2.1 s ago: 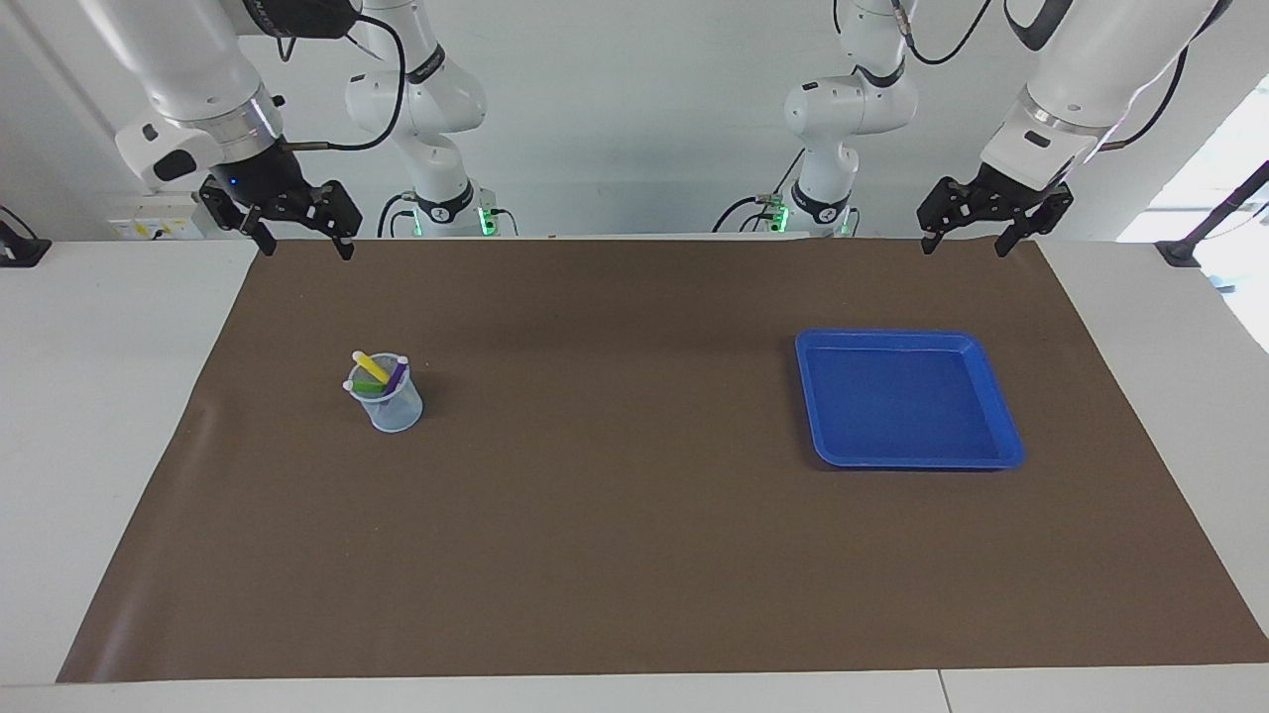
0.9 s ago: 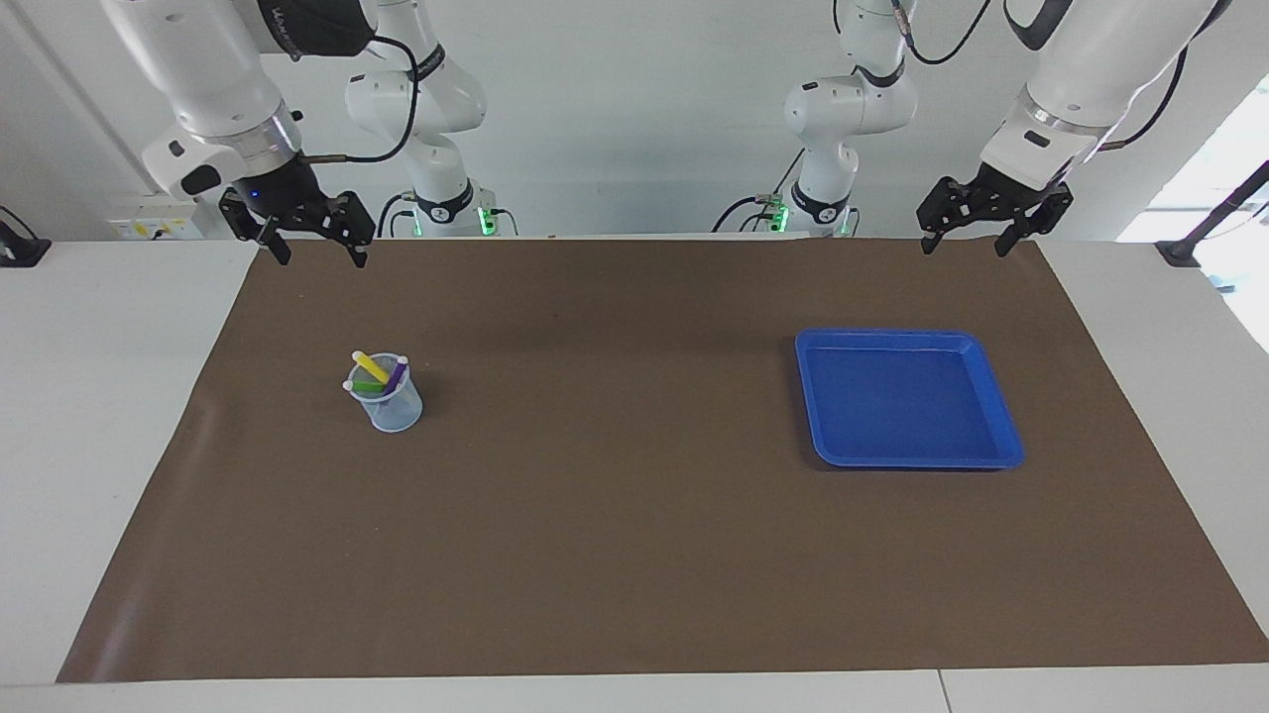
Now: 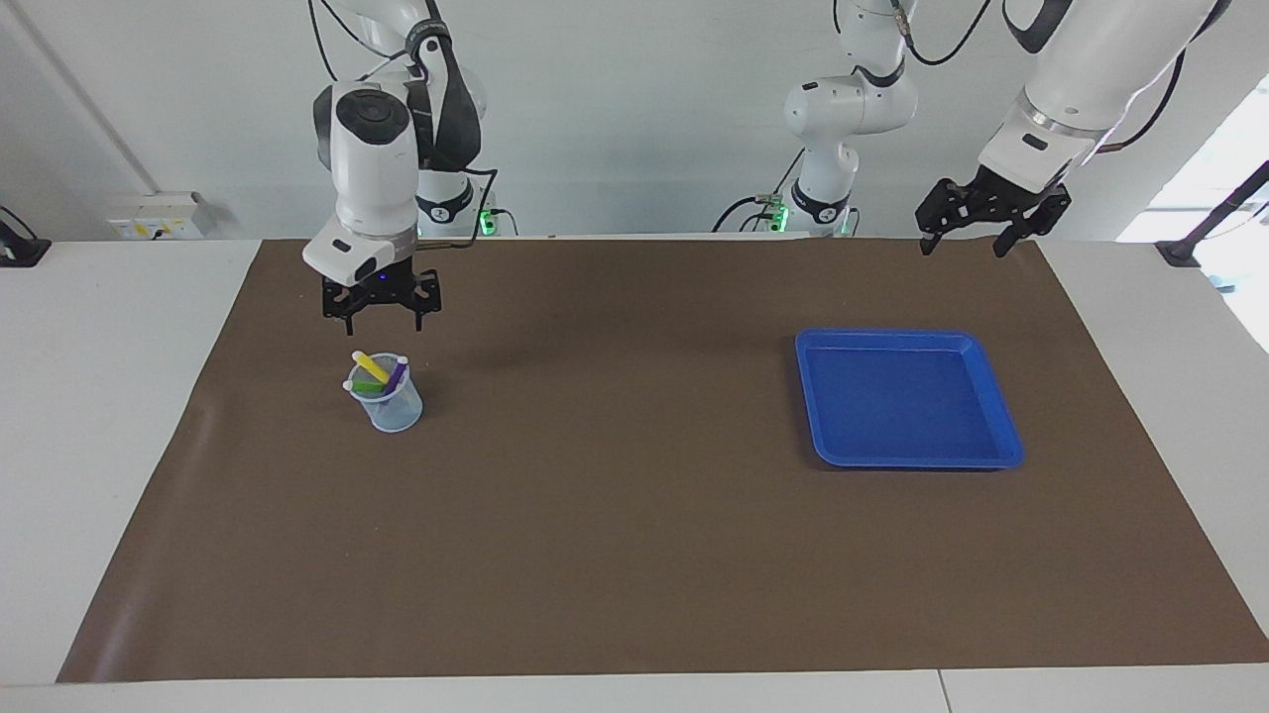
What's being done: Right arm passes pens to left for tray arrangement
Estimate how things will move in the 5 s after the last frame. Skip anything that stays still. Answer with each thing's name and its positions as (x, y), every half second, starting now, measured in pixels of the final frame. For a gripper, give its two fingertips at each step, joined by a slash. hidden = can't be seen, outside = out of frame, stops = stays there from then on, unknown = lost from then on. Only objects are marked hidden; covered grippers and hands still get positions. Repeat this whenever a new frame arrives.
purple pen: (391, 388) (391, 388) (391, 388) (391, 388) (387, 389) (381, 390) (357, 378) (353, 328) (401, 311) (479, 288) (544, 272)
robot's left gripper: (929, 250)/(998, 251) (926, 251)/(994, 252) (918, 261)/(984, 262) (885, 264)/(946, 270) (848, 264)/(901, 276) (804, 255)/(844, 273) (784, 253)/(809, 272) (772, 254)/(787, 270) (767, 255)/(775, 270) (766, 250)/(768, 264) (732, 260)/(726, 266)
robot's right gripper: (351, 330)/(414, 327) (364, 353)/(422, 347) (365, 359)/(420, 352) (369, 365)/(416, 358) (383, 367)/(401, 365) (378, 371)/(389, 369) (356, 358)/(368, 357) (344, 298)/(357, 298) (381, 279)/(393, 277) (449, 261)/(459, 258) (510, 237)/(516, 233)

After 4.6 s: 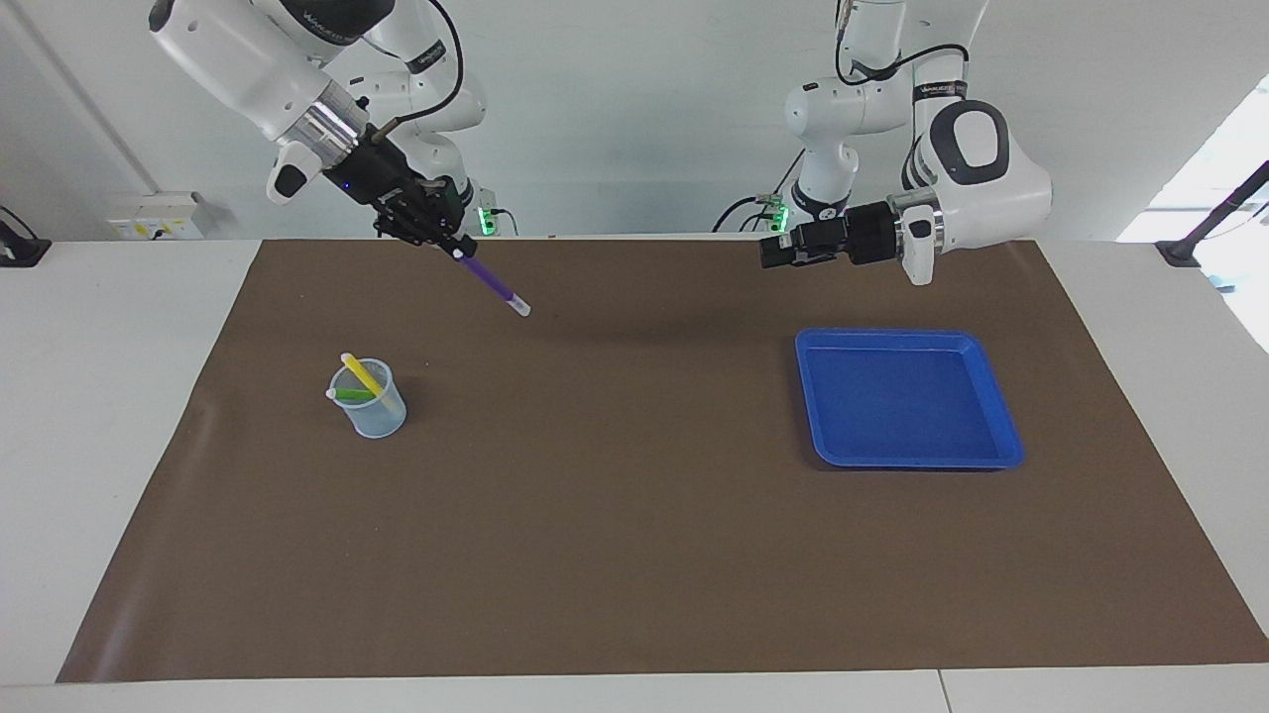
purple pen: (494, 283) (554, 270) (602, 265) (624, 268) (637, 270) (656, 271) stops
robot's left gripper: (763, 250)/(763, 263) (721, 261)/(714, 265) (697, 267)/(677, 263) (681, 261)/(659, 256) (658, 283)/(645, 277) stops
robot's right gripper: (462, 256)/(471, 253) (521, 234)/(527, 229) (580, 236)/(584, 232) (590, 242)/(595, 238) (623, 245)/(628, 241) (624, 244)/(629, 241) (624, 245)/(629, 241) (622, 250)/(628, 246) (622, 251)/(627, 248) (622, 251)/(627, 248) (610, 258)/(625, 251)

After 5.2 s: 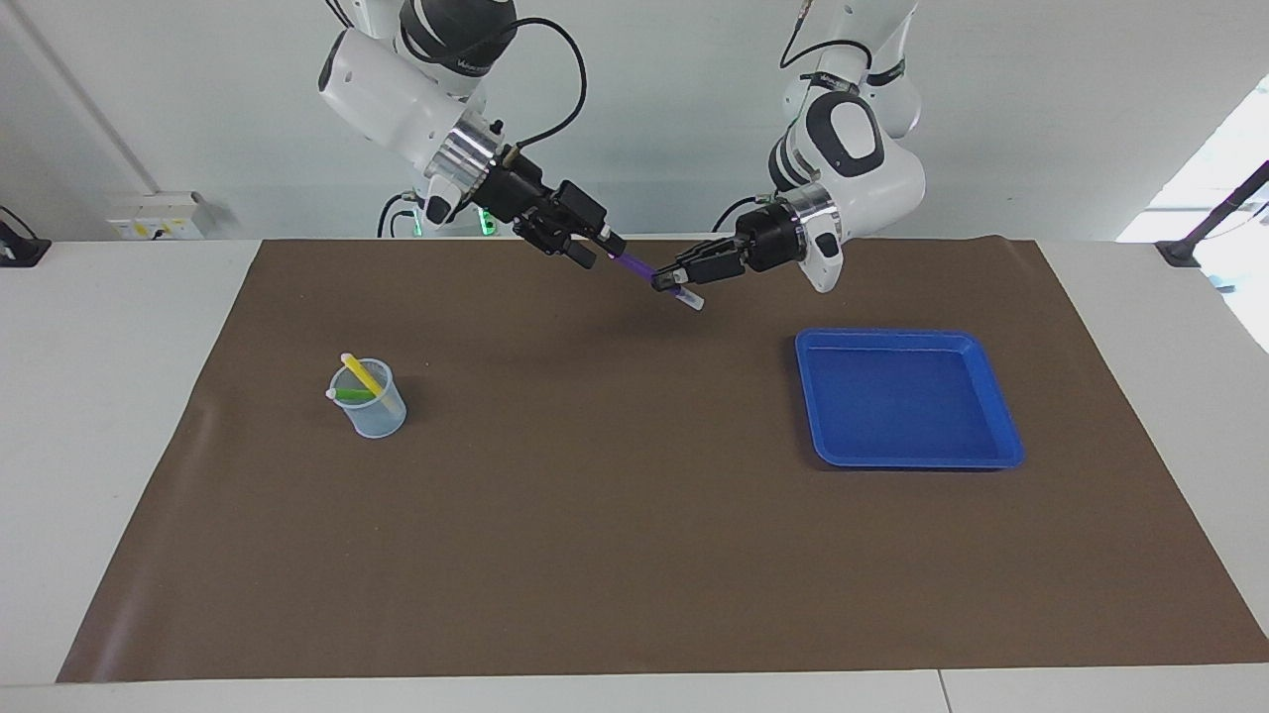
purple pen: (656, 281) (662, 285) (699, 293) (776, 313) (859, 363) (866, 381) (863, 389) stops
robot's left gripper: (656, 284)/(653, 282) (661, 291)/(658, 289) (696, 297)/(698, 297) (769, 315)/(776, 315) (848, 363)/(858, 363) (871, 388)/(881, 388) (863, 391)/(873, 391) (855, 398)/(870, 397) (844, 399)/(890, 396) (850, 379)/(904, 375) (859, 324)/(918, 323)
robot's right gripper: (595, 263)/(622, 251) (551, 283)/(594, 269) (485, 310)/(536, 303) (429, 324)/(485, 318) (358, 320)/(421, 321) (291, 303)/(360, 306) (282, 305)/(354, 307) (282, 335)/(349, 334) (301, 341)/(360, 335) (311, 355)/(367, 346) (323, 363)/(370, 356)

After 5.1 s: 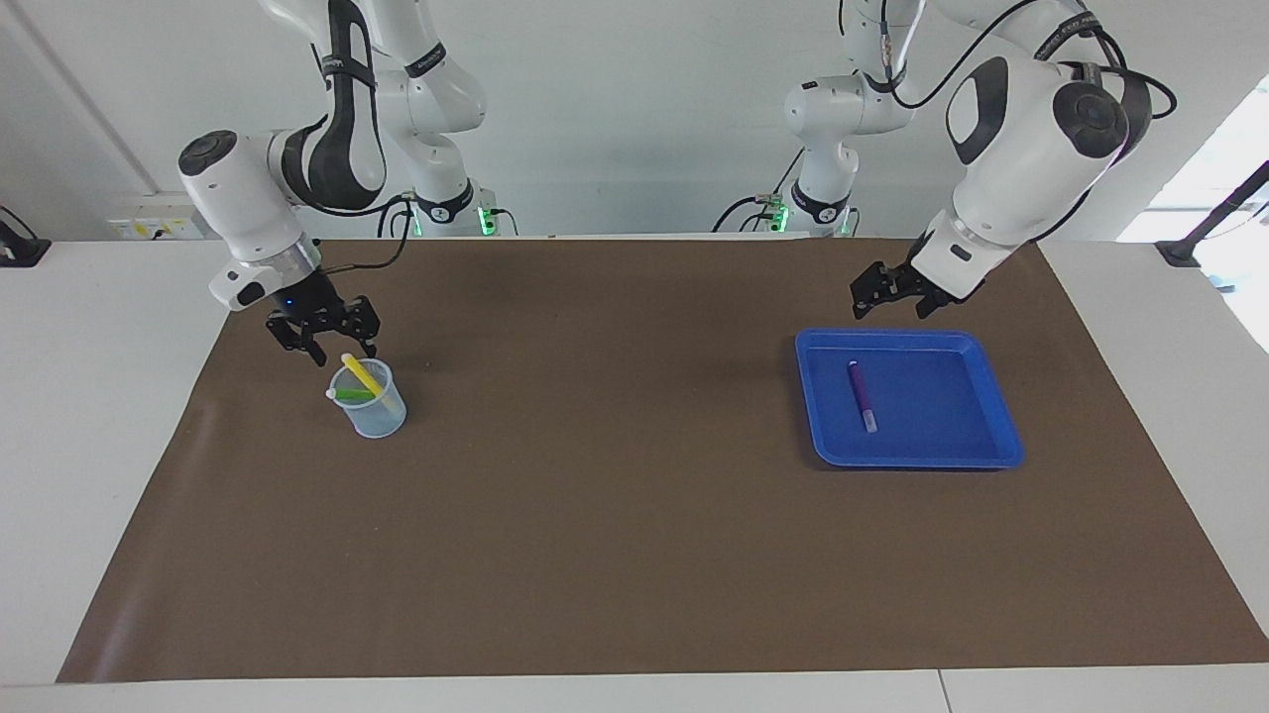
yellow pen: (371, 384) (371, 385) (367, 392) (367, 384) (369, 336) (389, 305) (456, 293) (557, 283) (637, 295) (651, 283) (656, 261)
robot's left gripper: (859, 315)/(918, 314) (838, 274)/(891, 277) (829, 271)/(880, 275) (829, 268)/(876, 273) (822, 260)/(855, 265) (803, 258)/(819, 259) (778, 263)/(782, 258) (711, 260)/(714, 254) (649, 264)/(648, 253) (653, 276)/(644, 262) (661, 283)/(651, 270)
robot's right gripper: (325, 363)/(372, 356) (340, 366)/(367, 362) (352, 367)/(361, 365) (350, 357)/(360, 355) (346, 306)/(356, 304) (360, 270)/(369, 267) (460, 256)/(467, 251) (557, 246)/(564, 239) (606, 270)/(613, 265) (619, 250)/(626, 244) (621, 232)/(629, 225)

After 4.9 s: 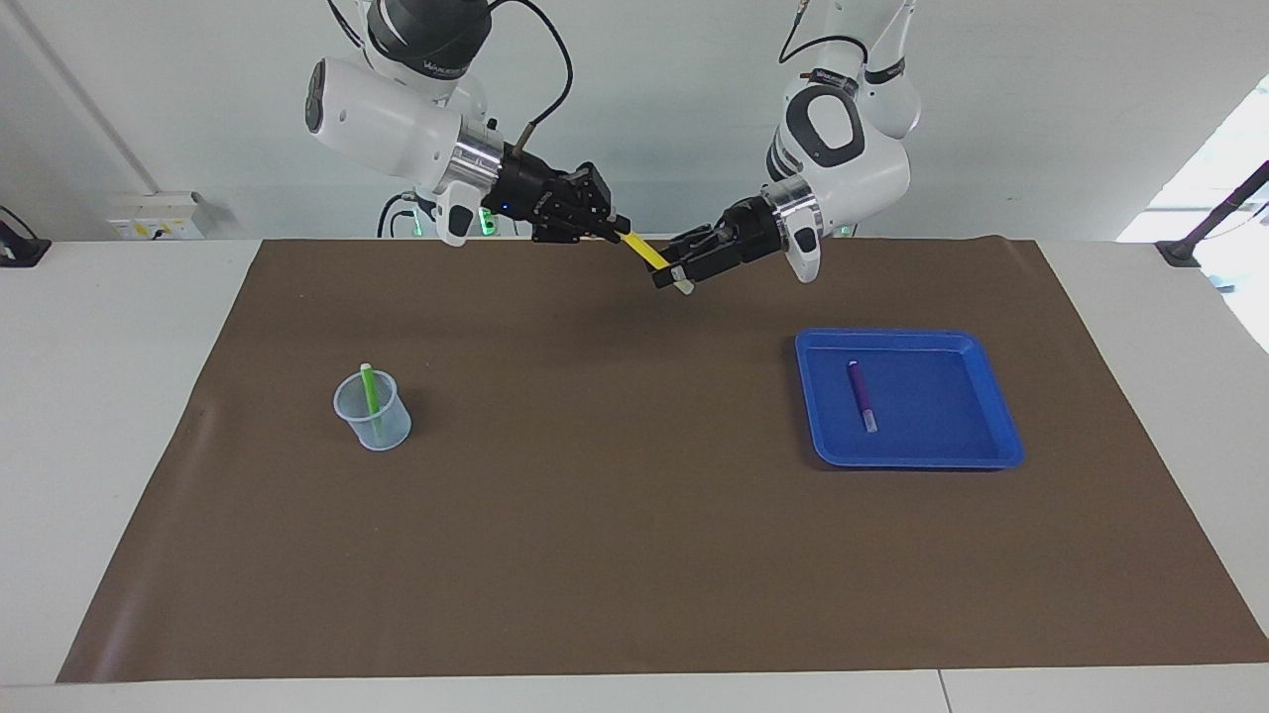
yellow pen: (656, 261) (656, 260) (656, 259) (655, 258) (654, 257) (660, 261) (706, 282) (799, 316) (862, 353) (924, 391) (923, 396)
robot's left gripper: (660, 284)/(651, 270) (660, 276)/(651, 265) (658, 274)/(652, 266) (655, 271)/(652, 266) (654, 270)/(652, 268) (655, 271)/(654, 269) (701, 295)/(701, 293) (814, 331)/(819, 329) (903, 373)/(913, 372) (923, 406)/(932, 405) (917, 411)/(926, 410)
robot's right gripper: (621, 232)/(629, 225) (621, 232)/(629, 225) (621, 233)/(628, 226) (621, 233)/(628, 226) (621, 233)/(628, 226) (602, 242)/(634, 212) (533, 280)/(585, 250) (416, 319)/(477, 303) (281, 328)/(349, 329) (213, 281)/(286, 287) (229, 293)/(301, 299)

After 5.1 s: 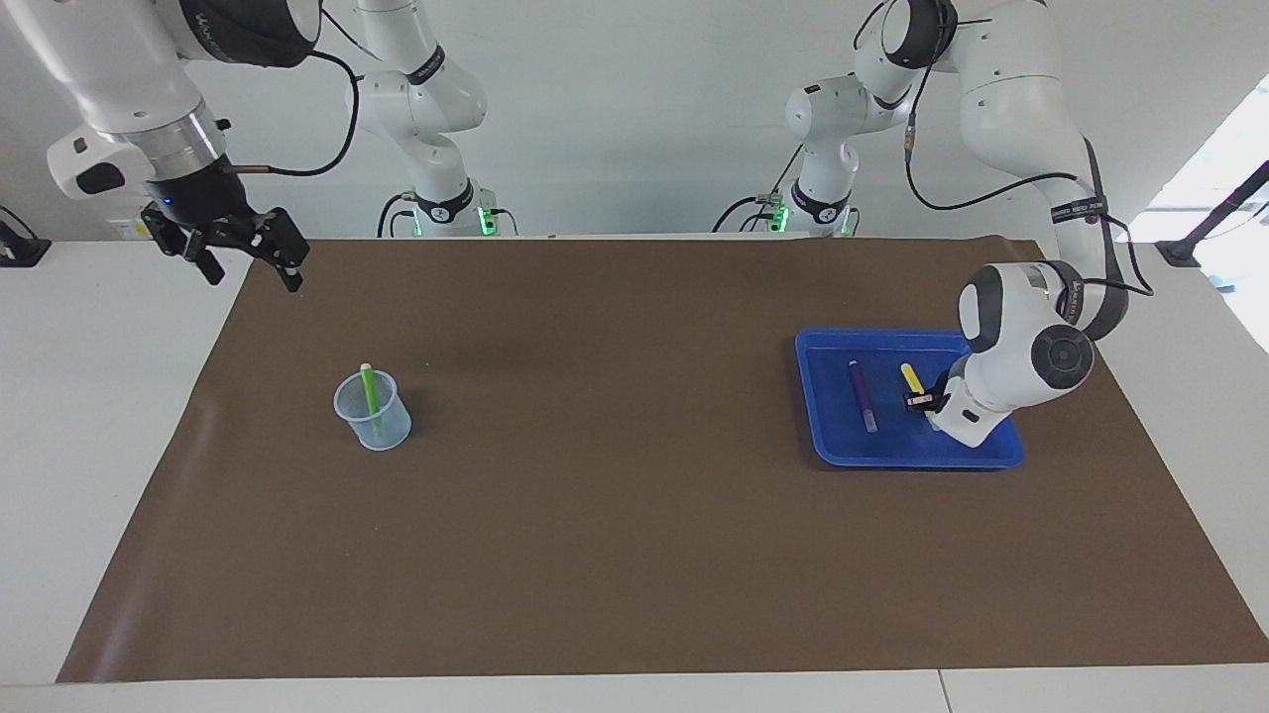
green pen: (373, 402) (373, 402) (373, 402) (373, 402) (373, 402) (373, 402) (376, 404) (370, 392) (387, 336) (453, 307) (514, 285)
robot's left gripper: (916, 412)/(925, 410) (904, 417)/(940, 411) (900, 382)/(945, 375) (883, 324)/(906, 316) (865, 311)/(885, 302) (864, 311)/(884, 303) (864, 311)/(884, 302) (865, 311)/(884, 302) (863, 313)/(878, 302) (853, 314)/(859, 297) (742, 308)/(747, 287)
robot's right gripper: (236, 302)/(307, 308) (296, 349)/(356, 347) (320, 368)/(376, 364) (338, 380)/(388, 377) (348, 383)/(386, 380) (351, 382)/(386, 379) (364, 381)/(374, 380) (349, 351)/(360, 350) (362, 293)/(373, 291) (433, 275)/(440, 271) (536, 243)/(542, 236)

